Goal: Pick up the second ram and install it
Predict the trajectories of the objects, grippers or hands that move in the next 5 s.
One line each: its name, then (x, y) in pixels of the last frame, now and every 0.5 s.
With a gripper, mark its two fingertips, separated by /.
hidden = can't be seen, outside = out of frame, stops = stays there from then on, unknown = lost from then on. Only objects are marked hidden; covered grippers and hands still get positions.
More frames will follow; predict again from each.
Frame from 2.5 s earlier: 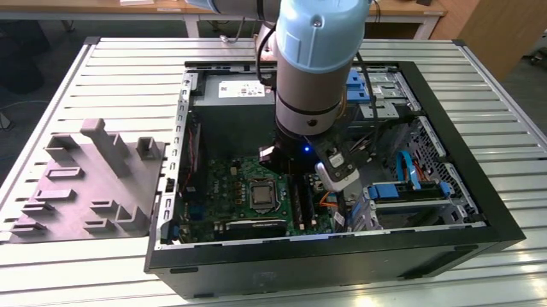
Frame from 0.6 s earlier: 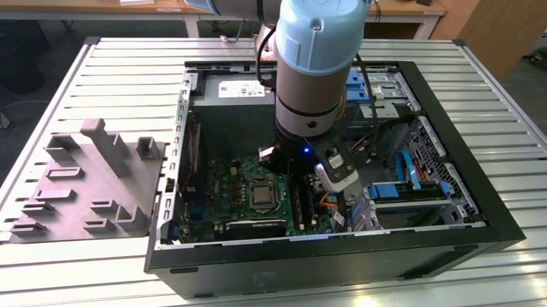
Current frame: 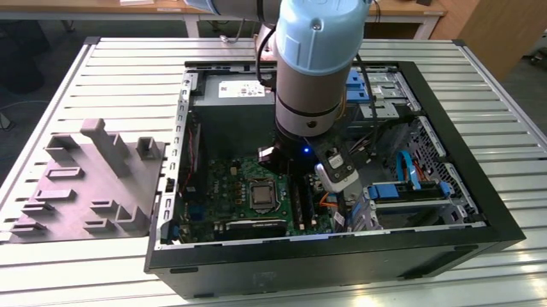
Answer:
gripper: (299, 183)/(295, 183) (300, 181)/(295, 181) (300, 178)/(296, 178) (301, 177)/(296, 177) (300, 177)/(296, 177) (298, 177)/(298, 177) (298, 177)/(298, 177) (298, 177)/(298, 177) (298, 176)/(298, 176) (298, 173)/(297, 173) (297, 169)/(297, 169)

